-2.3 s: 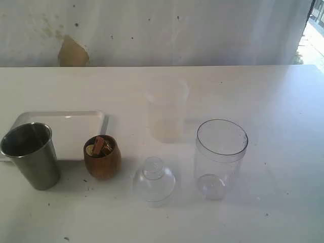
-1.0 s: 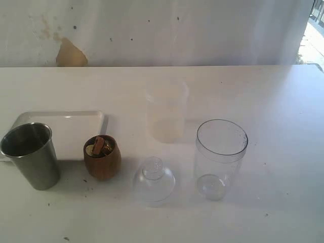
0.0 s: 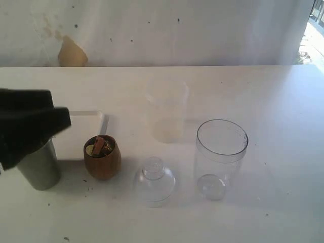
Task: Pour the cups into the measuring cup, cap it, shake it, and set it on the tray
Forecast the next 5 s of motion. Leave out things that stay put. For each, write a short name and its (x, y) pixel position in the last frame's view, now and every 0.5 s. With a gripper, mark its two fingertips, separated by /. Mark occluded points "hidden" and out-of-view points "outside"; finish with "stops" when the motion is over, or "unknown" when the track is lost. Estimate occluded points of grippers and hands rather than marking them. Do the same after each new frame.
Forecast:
robot's left gripper: (57, 101)/(75, 119) (92, 147)/(116, 178) (94, 159)/(123, 187) (91, 149)/(122, 178) (92, 145)/(124, 174) (94, 133)/(126, 159) (92, 94)/(128, 118) (35, 61)/(68, 64) outside outside/(14, 130) outside/(18, 147)

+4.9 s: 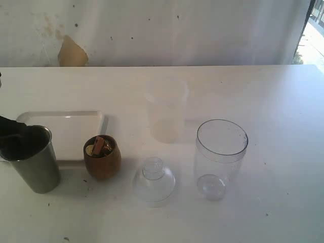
steel cup: (31, 159) (28, 159) (24, 159) (18, 155) (14, 158) stops
robot's left gripper: outside/(21, 148) (5, 144)/(9, 144) (2, 143)/(5, 143) outside/(1, 139) outside outside/(6, 137) (23, 49)/(52, 47) (101, 73)/(128, 78) (88, 80)/(132, 91) (82, 104)/(130, 112) (87, 127)/(132, 134)

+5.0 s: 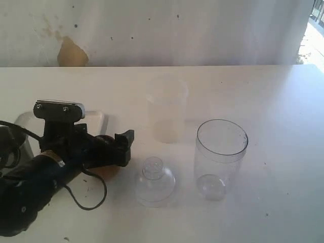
brown wooden cup: (102, 157) (102, 157) (102, 157) (101, 156) (93, 152) stops
white tray: (55, 136) (55, 136) (55, 136) (54, 135) (49, 134) stops
robot's left gripper: (87, 127)/(132, 134) (83, 144)/(127, 155) (84, 143)/(126, 157) (82, 139)/(122, 162) (74, 137)/(112, 160) (73, 141)/(112, 161) (77, 136)/(118, 151) (77, 139)/(117, 154) (78, 140)/(118, 155) (81, 130)/(120, 149) (80, 128)/(119, 148)

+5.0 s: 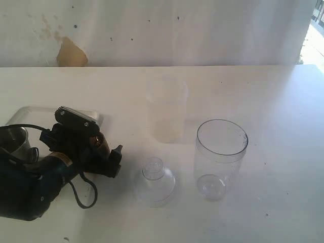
brown wooden cup: (92, 151) (92, 151) (92, 151) (92, 151) (92, 150) (93, 149) (93, 148) (96, 146) (100, 144) (103, 143) (105, 142)
robot's left gripper: (80, 128)/(119, 148) (80, 128)/(119, 148) (80, 128)/(119, 148) (82, 131)/(122, 144) (82, 125)/(122, 141) (85, 123)/(122, 146) (90, 126)/(117, 143) (112, 117)/(136, 133) (105, 116)/(131, 129) (101, 119)/(128, 132) (92, 128)/(130, 142)

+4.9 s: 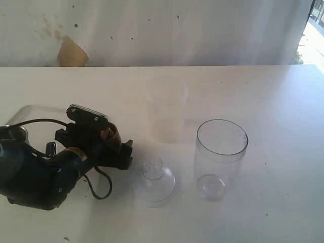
brown wooden cup: (104, 142) (106, 140) (107, 138) (108, 137) (106, 124) (119, 84) (147, 65) (171, 66) (194, 67) (203, 77) (211, 83)
robot's left gripper: (92, 127)/(130, 143) (91, 128)/(129, 141) (93, 129)/(130, 141) (99, 130)/(127, 139) (95, 120)/(124, 127) (101, 79)/(134, 89) (144, 62)/(173, 80) (170, 66)/(196, 89) (185, 59)/(208, 89) (199, 68)/(212, 104) (208, 63)/(215, 102)

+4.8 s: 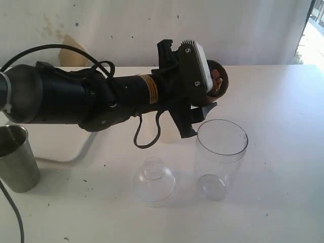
brown wooden cup: (208, 83) (213, 84) (214, 86) (213, 85) (212, 83) (219, 89) (221, 93) (222, 98) (223, 99) (223, 99) (226, 102)
robot's left gripper: (203, 66)/(213, 103) (215, 63)/(217, 104) (215, 64)/(218, 104) (227, 70)/(230, 111) (221, 62)/(220, 103) (221, 63)/(214, 103) (228, 67)/(215, 103) (230, 74)/(215, 109) (235, 77)/(213, 108) (232, 75)/(215, 109) (236, 79)/(219, 113)

